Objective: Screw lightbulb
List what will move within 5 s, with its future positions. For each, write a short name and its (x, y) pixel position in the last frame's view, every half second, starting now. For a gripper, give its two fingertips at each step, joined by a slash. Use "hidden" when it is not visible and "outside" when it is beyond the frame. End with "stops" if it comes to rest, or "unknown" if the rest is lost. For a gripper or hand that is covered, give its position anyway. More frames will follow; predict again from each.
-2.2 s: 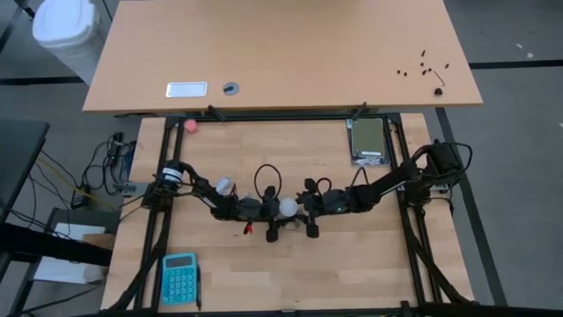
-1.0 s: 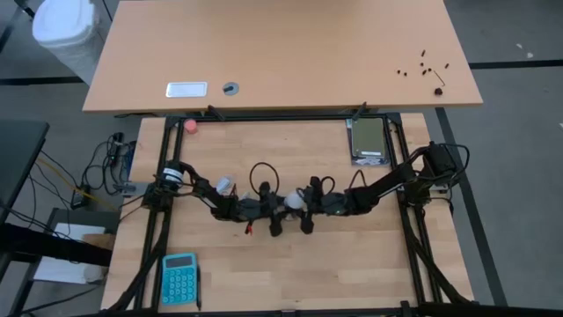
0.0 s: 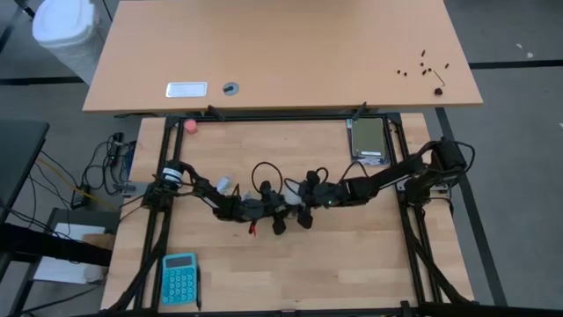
white lightbulb: (292, 196) (289, 195) (289, 195) (289, 195) (290, 195) (292, 195) (292, 195) (301, 188) (299, 167) (297, 146) (296, 145)
round lamp socket: (291, 208) (291, 208) (291, 208) (291, 208) (291, 208) (291, 208) (291, 208) (299, 200) (301, 199) stops
robot's left gripper: (292, 197)/(296, 206) (292, 197)/(296, 207) (292, 197)/(296, 207) (292, 198)/(296, 207) (292, 198)/(296, 207) (292, 199)/(296, 208) (293, 200)/(296, 209) (299, 192)/(304, 201) (304, 190)/(309, 198) (303, 191)/(308, 200) (303, 193)/(311, 208)
robot's right gripper: (286, 206)/(289, 194) (286, 205)/(288, 193) (286, 206)/(289, 194) (288, 207)/(291, 194) (288, 207)/(291, 194) (291, 208)/(293, 196) (305, 208)/(306, 196) (306, 205)/(309, 190) (308, 203)/(310, 185) (310, 198)/(314, 181) (314, 192)/(318, 175)

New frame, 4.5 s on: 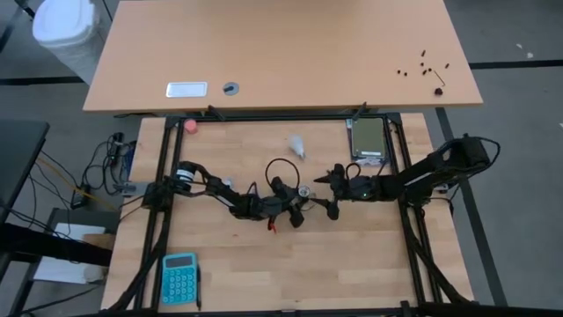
white lightbulb: (297, 146) (296, 145) (295, 144) (298, 143) (305, 143) (300, 141) (295, 139) (298, 141) (309, 150) (314, 156) (318, 159)
robot's left gripper: (303, 191)/(308, 200) (303, 193)/(311, 208) (290, 182)/(298, 196) (283, 148)/(293, 157) (291, 145)/(301, 154) (295, 140)/(305, 149) (286, 145)/(297, 152) (286, 140)/(298, 146) (292, 152)/(301, 159) (308, 155)/(312, 167) (312, 154)/(316, 167)
robot's right gripper: (310, 198)/(314, 181) (314, 192)/(318, 175) (317, 173)/(326, 159) (316, 153)/(329, 143) (312, 151)/(325, 142) (307, 161)/(318, 150) (310, 156)/(322, 146) (307, 157)/(319, 146) (315, 163)/(326, 151) (322, 168)/(332, 155) (326, 164)/(336, 151)

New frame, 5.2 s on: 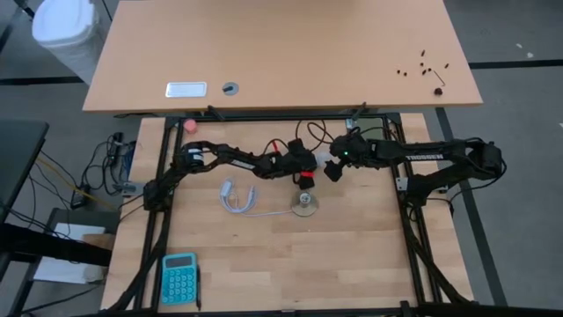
white lightbulb: (320, 160) (323, 155) (327, 151) (328, 181) (315, 195) (309, 195) (311, 194) (311, 193) (309, 192) stops
robot's left gripper: (314, 156)/(317, 167) (314, 159)/(317, 167) (322, 150)/(325, 158) (322, 179)/(324, 187) (311, 191)/(314, 200) stops
robot's right gripper: (326, 163)/(336, 150) (327, 162)/(338, 150) (334, 154)/(347, 141) (336, 169)/(345, 153) (337, 187)/(346, 173) (320, 199)/(329, 186) (316, 197)/(326, 185) stops

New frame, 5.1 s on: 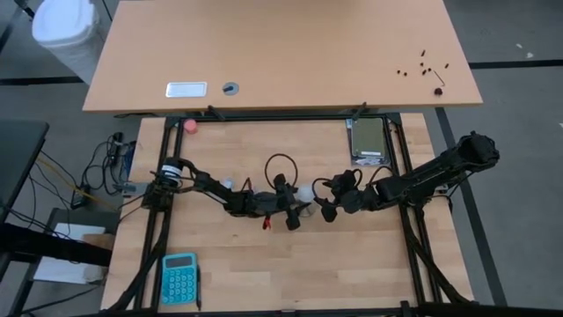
robot's right gripper: (313, 198)/(323, 184) (315, 199)/(324, 185) (315, 203)/(323, 188) (315, 202)/(323, 187) (318, 200)/(326, 185) (312, 188)/(322, 174) (315, 194)/(324, 178) (314, 203)/(316, 187) (304, 205)/(307, 188) (300, 205)/(302, 190) (300, 201)/(302, 187)

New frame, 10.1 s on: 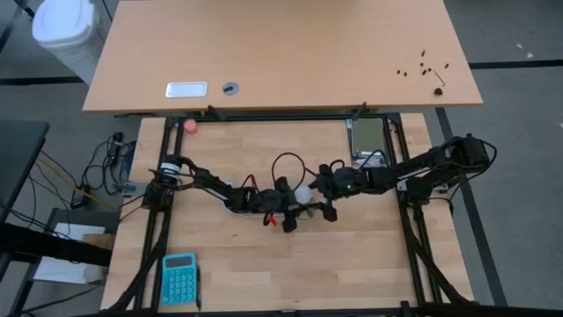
robot's right gripper: (306, 206)/(305, 190) (303, 204)/(303, 188) (297, 208)/(298, 193) stops

